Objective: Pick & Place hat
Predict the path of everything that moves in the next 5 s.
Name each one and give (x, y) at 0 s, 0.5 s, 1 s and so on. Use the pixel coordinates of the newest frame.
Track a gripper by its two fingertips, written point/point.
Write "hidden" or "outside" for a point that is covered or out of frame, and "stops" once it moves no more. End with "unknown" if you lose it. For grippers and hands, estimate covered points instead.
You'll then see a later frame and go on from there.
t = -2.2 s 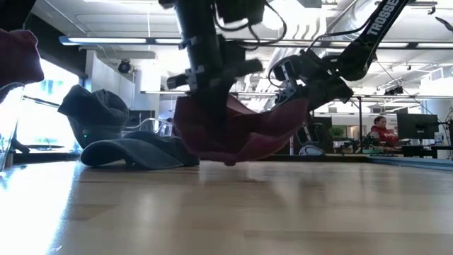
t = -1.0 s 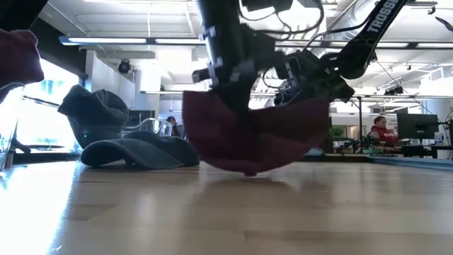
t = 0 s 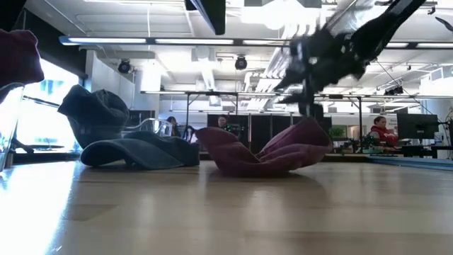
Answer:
maroon baseball cap: (263, 150) (263, 150) (264, 147) (266, 140) (269, 133) (326, 98) (367, 77) (381, 67) (375, 55) (361, 46) hidden
robot's left gripper: (218, 33)/(218, 33) outside outside outside outside outside outside outside outside outside outside
robot's right gripper: (272, 92)/(275, 104) (309, 18)/(302, 31) (346, 83)/(329, 87) (338, 155)/(308, 140) (308, 126)/(306, 125) (353, 23)/(353, 23) outside outside outside outside outside

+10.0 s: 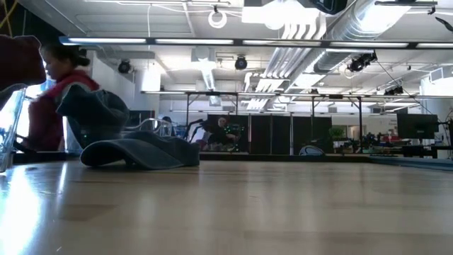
navy baseball cap: (142, 150) (142, 150) (142, 150) (142, 150) (142, 150) (142, 150) (142, 150) (142, 150) (150, 151) (170, 153) (183, 154)
maroon baseball cap: (15, 68) (15, 68) (15, 68) (18, 73) (22, 78) (24, 81) stops
robot's right gripper: outside outside outside outside outside outside outside (178, 82)/(188, 93) (167, 144)/(172, 145) (212, 153)/(212, 153) (204, 90)/(208, 100)

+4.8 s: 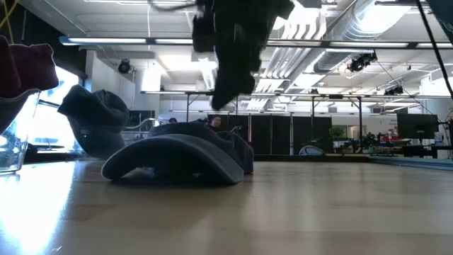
navy baseball cap: (183, 154) (183, 154) (192, 143) (222, 141) (262, 149) (275, 146) (271, 137) (267, 127) (230, 133) (172, 149) (172, 149)
robot's right gripper: (217, 110)/(218, 114) (190, 133)/(199, 144) (199, 152)/(200, 152) (221, 47)/(221, 47) (239, 105)/(239, 105) (241, 96)/(240, 96) (241, 42)/(242, 43) (283, 72)/(283, 71) (237, 136)/(239, 136) (173, 29)/(191, 84) (202, 117)/(218, 132)

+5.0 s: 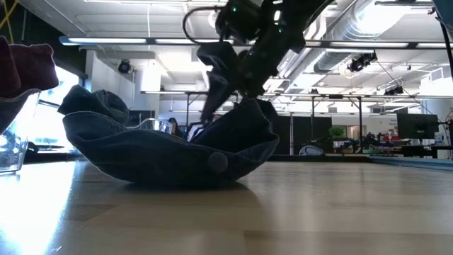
navy baseball cap: (172, 149) (173, 148) (173, 148) (173, 148) (179, 120) (193, 48) (225, 1) (227, 22) (227, 40) (226, 56) (225, 72)
robot's left gripper: outside outside outside outside outside outside outside outside outside outside (202, 34)/(202, 34)
robot's right gripper: (202, 117)/(218, 132) (211, 128)/(219, 135) (217, 66)/(217, 66) (215, 75)/(222, 87) (202, 138)/(217, 150) (206, 21)/(207, 22) outside outside outside outside outside

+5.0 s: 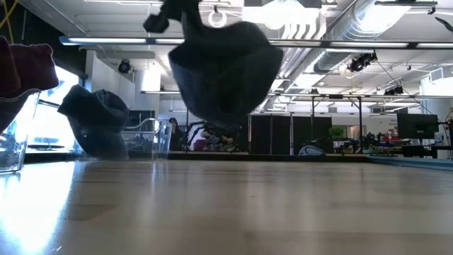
navy baseball cap: (225, 72) (244, 55) (248, 37) (262, 88) (276, 127) (286, 142) (282, 135) (284, 135) (294, 145) (298, 148) (299, 150)
robot's left gripper: (202, 34)/(202, 34) (212, 35)/(212, 35) (212, 17)/(212, 17) (227, 61)/(227, 61) (239, 94)/(239, 94) (248, 112)/(255, 103) (222, 56)/(229, 42) (141, 10)/outside outside outside outside
robot's right gripper: outside (304, 87)/(304, 88) (261, 45)/(261, 45) (291, 62)/(292, 68) outside/(335, 22) outside/(341, 27) (335, 56)/(314, 76) (299, 82)/(279, 94) (283, 127)/(283, 127) (282, 139)/(285, 139) (333, 111)/(329, 116)

